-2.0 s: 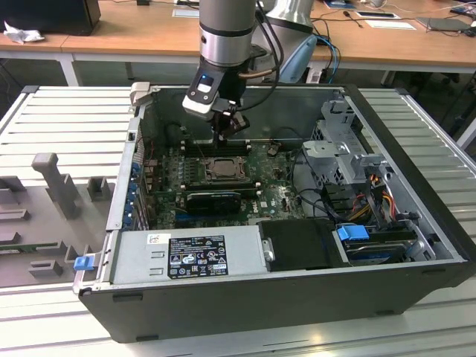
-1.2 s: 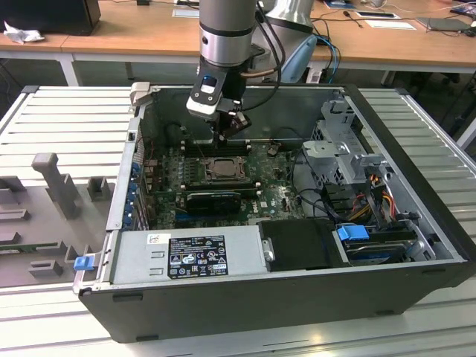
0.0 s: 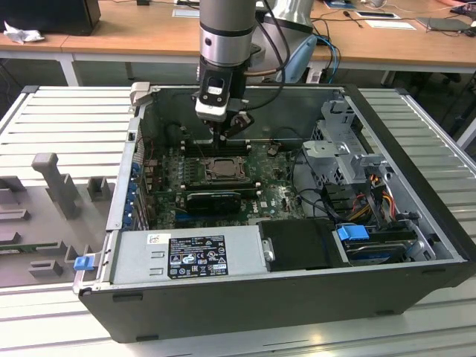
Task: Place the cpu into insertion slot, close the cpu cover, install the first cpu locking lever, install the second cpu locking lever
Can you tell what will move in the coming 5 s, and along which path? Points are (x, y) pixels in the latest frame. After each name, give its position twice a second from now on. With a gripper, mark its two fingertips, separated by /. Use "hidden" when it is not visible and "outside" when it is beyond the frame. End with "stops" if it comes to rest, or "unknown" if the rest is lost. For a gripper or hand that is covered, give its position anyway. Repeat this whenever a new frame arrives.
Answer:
gripper: (219, 148)/(219, 148) (219, 148)/(219, 148) (219, 148)/(219, 148) (219, 148)/(219, 148) (220, 143)/(220, 143) (220, 143)/(220, 143) (223, 143)/(222, 143) (228, 143)/(227, 143) stops

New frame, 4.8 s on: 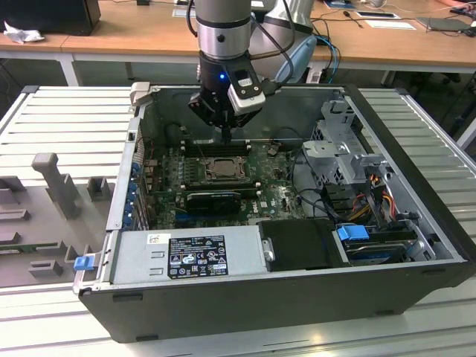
gripper: (227, 142)/(226, 142) (227, 142)/(226, 142) (227, 142)/(226, 142) (226, 142)/(226, 142) (226, 142)/(225, 142) (225, 142)/(225, 142) (223, 142)/(223, 142) (217, 142)/(217, 142) (216, 143)/(216, 143) (213, 144)/(212, 144) (195, 146)/(195, 146)

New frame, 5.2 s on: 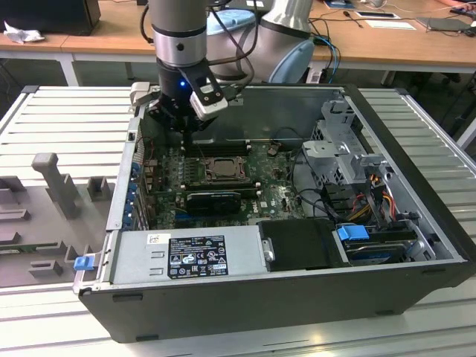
metal CPU locking lever: (199, 149) (199, 149) (202, 149) (207, 150) (212, 151) (218, 151) (220, 152) stops
gripper: (189, 146)/(188, 146) (186, 145)/(186, 145) (186, 141)/(186, 141) (202, 141)/(202, 141) (218, 142)/(217, 142) (219, 141)/(219, 141) (220, 142)/(219, 142) (222, 146)/(221, 146) (223, 146)/(223, 146) (224, 147)/(224, 147) (226, 149)/(226, 149)

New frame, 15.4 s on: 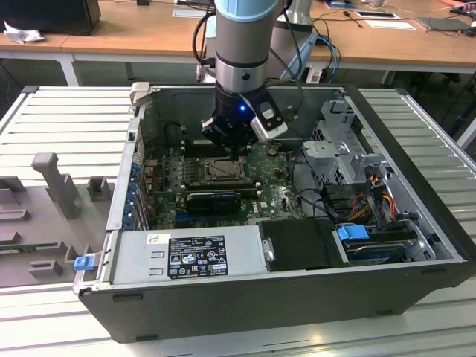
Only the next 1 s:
gripper: (234, 161)/(234, 161) (234, 166)/(234, 166) (234, 170)/(233, 170)

